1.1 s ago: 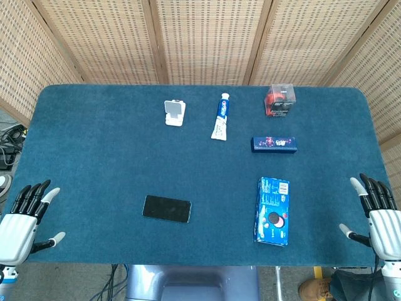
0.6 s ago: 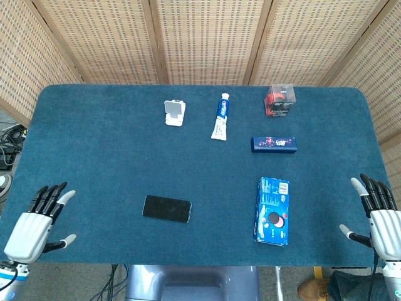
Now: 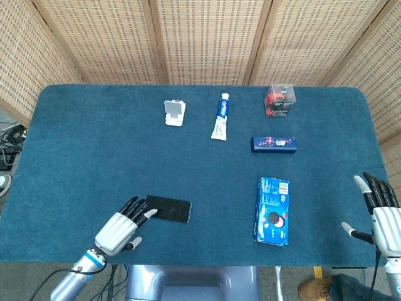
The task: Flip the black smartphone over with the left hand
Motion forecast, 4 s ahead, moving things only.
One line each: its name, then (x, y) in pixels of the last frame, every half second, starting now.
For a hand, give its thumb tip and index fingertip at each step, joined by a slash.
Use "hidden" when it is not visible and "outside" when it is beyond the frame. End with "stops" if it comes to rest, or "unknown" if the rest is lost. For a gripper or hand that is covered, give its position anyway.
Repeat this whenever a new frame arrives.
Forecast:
black smartphone with light blue back: (167, 209) (167, 209) (167, 209) (167, 209) (167, 206) (167, 199) (169, 192) (176, 186) (176, 186)
left robot hand: (141, 238)/(157, 210) (157, 228)/(171, 200) (164, 223)/(177, 196) (168, 221)/(180, 194) (168, 217)/(180, 194) (167, 208)/(177, 197) (172, 201)/(181, 187) (175, 197)/(187, 165) (154, 186)/(161, 146)

